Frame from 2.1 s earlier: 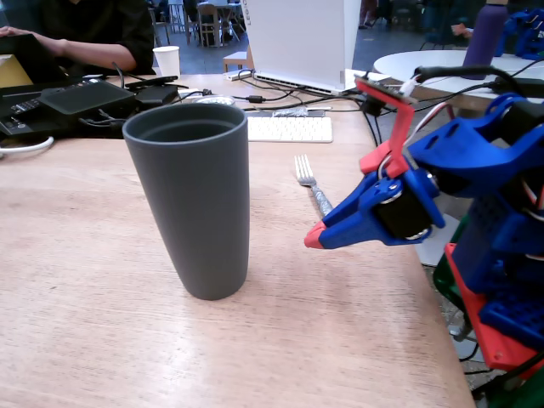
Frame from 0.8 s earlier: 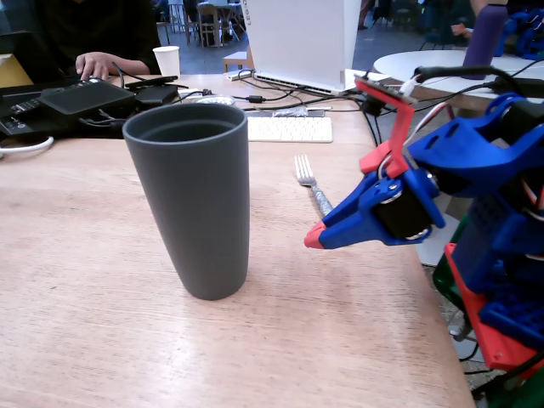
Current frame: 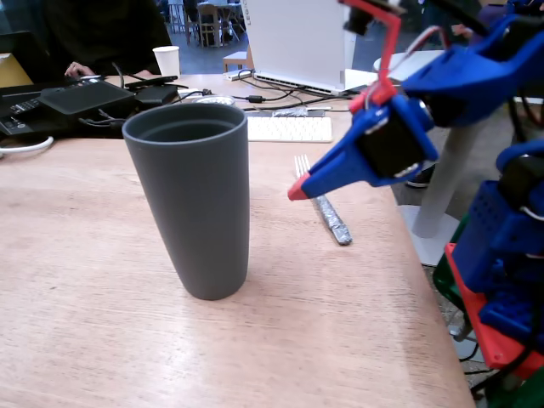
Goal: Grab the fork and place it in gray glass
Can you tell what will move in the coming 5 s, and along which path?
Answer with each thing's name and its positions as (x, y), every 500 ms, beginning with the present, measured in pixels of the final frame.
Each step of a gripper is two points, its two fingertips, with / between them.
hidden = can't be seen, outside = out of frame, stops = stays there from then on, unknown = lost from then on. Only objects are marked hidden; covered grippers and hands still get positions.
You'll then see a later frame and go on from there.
silver fork with taped handle: (321, 200) (321, 200) (321, 200) (321, 200) (321, 200) (321, 200) (321, 200) (321, 200) (323, 200) (331, 186) (311, 108)
gripper: (295, 199)/(295, 199) (266, 145)/(266, 145) (299, 136)/(299, 136) (331, 173)/(331, 173) (334, 179)/(334, 179) (338, 189)/(373, 199) (328, 198)/(362, 206) (328, 208)/(363, 209) (335, 216)/(370, 214) (339, 217)/(346, 216) (327, 135)/(333, 136)

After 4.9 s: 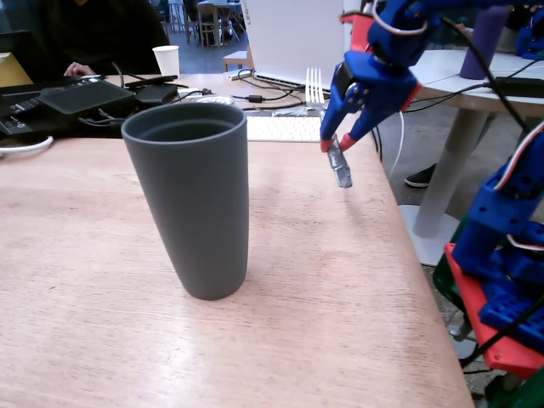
silver fork with taped handle: (327, 129) (247, 25) (161, 21) (117, 53) (125, 79) (132, 120) (140, 160) (141, 168) stops
gripper: (328, 149)/(335, 150) (255, 5)/(261, 7) outside (164, 133)/(168, 129) (157, 114)/(161, 110) (157, 110)/(172, 96) (164, 59)/(189, 44) (297, 145)/(296, 118) (289, 240)/(294, 209) (302, 242)/(302, 242) (302, 242)/(302, 242)

